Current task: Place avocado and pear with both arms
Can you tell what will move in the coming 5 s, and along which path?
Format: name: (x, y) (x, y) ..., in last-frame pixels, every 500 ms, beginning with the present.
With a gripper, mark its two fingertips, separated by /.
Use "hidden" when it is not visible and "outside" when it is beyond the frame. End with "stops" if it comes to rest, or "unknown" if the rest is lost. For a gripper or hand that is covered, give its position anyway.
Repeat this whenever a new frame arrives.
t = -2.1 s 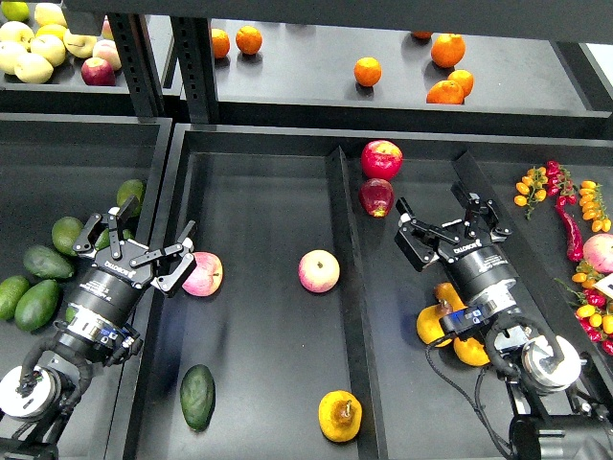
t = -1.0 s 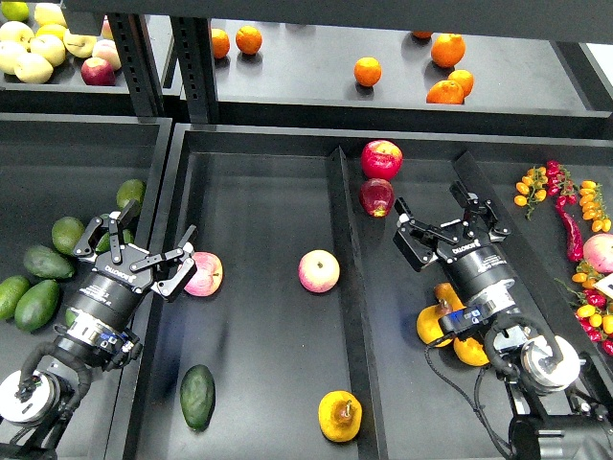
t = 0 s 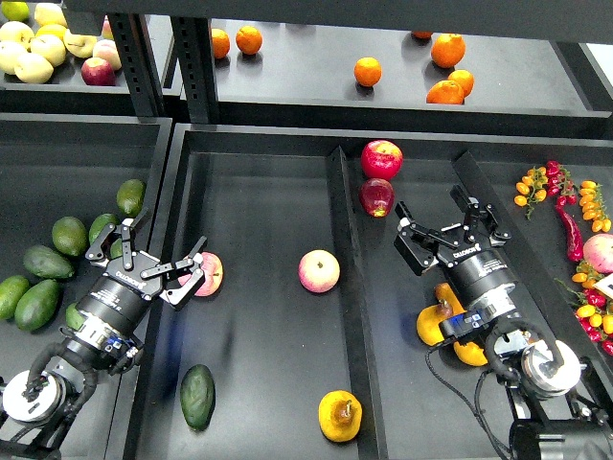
robot's left gripper: (156, 214)/(206, 241) (206, 215)/(235, 265) (205, 205)/(188, 257) (188, 233)/(142, 256) (229, 303)/(179, 311) (212, 336)/(161, 338) (224, 359)/(173, 361) (214, 377)/(164, 380) (219, 383)/(171, 385) (211, 388)/(176, 391) (203, 379)/(198, 380)
robot's right gripper: (447, 201)/(398, 214) (447, 203)/(399, 216) (449, 196)/(401, 206) (445, 166)/(398, 176) (448, 166)/(401, 175) (452, 167)/(405, 175) (453, 170)/(407, 178) (453, 172)/(407, 180) stops

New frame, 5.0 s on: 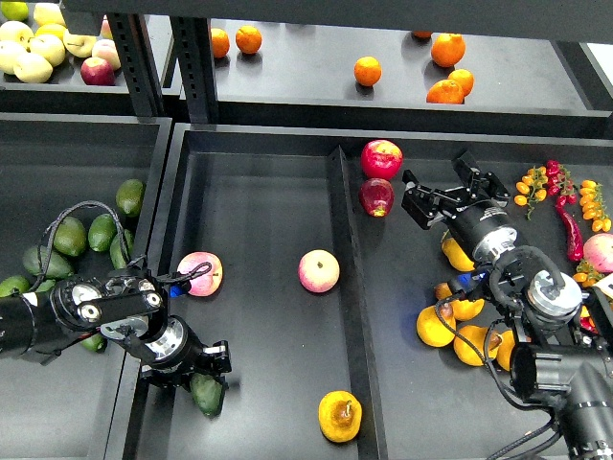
dark green avocado: (206, 391) (218, 308) (138, 250) (72, 289) (70, 311) (80, 302) (84, 273) (90, 263) stops
robot's left gripper: (202, 379)/(197, 381) (221, 311)/(216, 314) (124, 233)/(118, 237) (65, 295)/(57, 301) (78, 299)/(54, 320) (94, 280)/(56, 314) (94, 216)/(62, 257) (150, 152)/(164, 204) (150, 197)/(194, 224) (115, 246)/(163, 261) (120, 225)/(169, 243)
robot's right gripper: (452, 177)/(406, 185) (451, 177)/(405, 185) (448, 182)/(402, 191) (443, 185)/(397, 195) (443, 185)/(397, 194) (443, 188)/(397, 198) (440, 191)/(394, 201) (441, 198)/(395, 208) (453, 205)/(405, 218) (418, 201)/(372, 226) (369, 236)/(354, 293)

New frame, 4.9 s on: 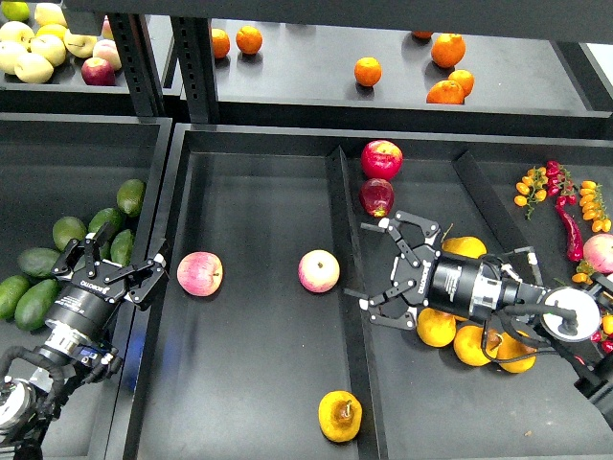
yellow pear: (340, 416) (340, 416) (340, 416) (340, 416) (340, 416) (338, 414) (337, 410) (335, 389) (392, 367) (432, 363) (439, 370)
robot's left gripper: (120, 226)/(169, 243) (118, 224)/(167, 242) (117, 223)/(167, 241) (118, 223)/(168, 241) (119, 224)/(168, 242) (118, 226)/(167, 244) (117, 229)/(166, 246) (117, 229)/(166, 247) (117, 232)/(166, 249) (117, 239)/(166, 256) (116, 246)/(165, 263)
robot's right gripper: (370, 225)/(352, 281) (374, 314)/(384, 368) (368, 363)/(384, 414) (348, 378)/(364, 425) (340, 384)/(353, 423) (342, 390)/(351, 420) (343, 405)/(347, 418) (333, 370)/(336, 382) (389, 314)/(390, 327) (441, 359)/(442, 372) (459, 371)/(459, 393)

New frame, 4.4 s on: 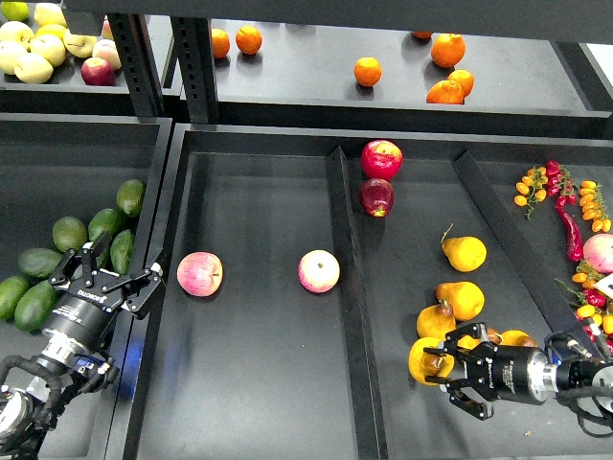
yellow pear: (431, 361) (438, 368) (445, 376) (448, 379) stops
robot's left gripper: (117, 234)/(166, 251) (116, 246)/(165, 263) (116, 250)/(164, 266) (115, 254)/(164, 270) (115, 256)/(164, 273) (116, 260)/(164, 277) (125, 266)/(173, 283) (127, 218)/(175, 236) (146, 164)/(193, 182) (158, 188)/(205, 212) (170, 200)/(219, 233)
robot's right gripper: (434, 350)/(434, 363) (456, 373)/(457, 389) (467, 362)/(468, 402) (490, 330)/(494, 379) (431, 241)/(415, 291) (374, 247)/(341, 284) (384, 259)/(348, 294) (415, 198)/(367, 228) (470, 169)/(417, 187) (438, 234)/(387, 250) (431, 223)/(377, 242)

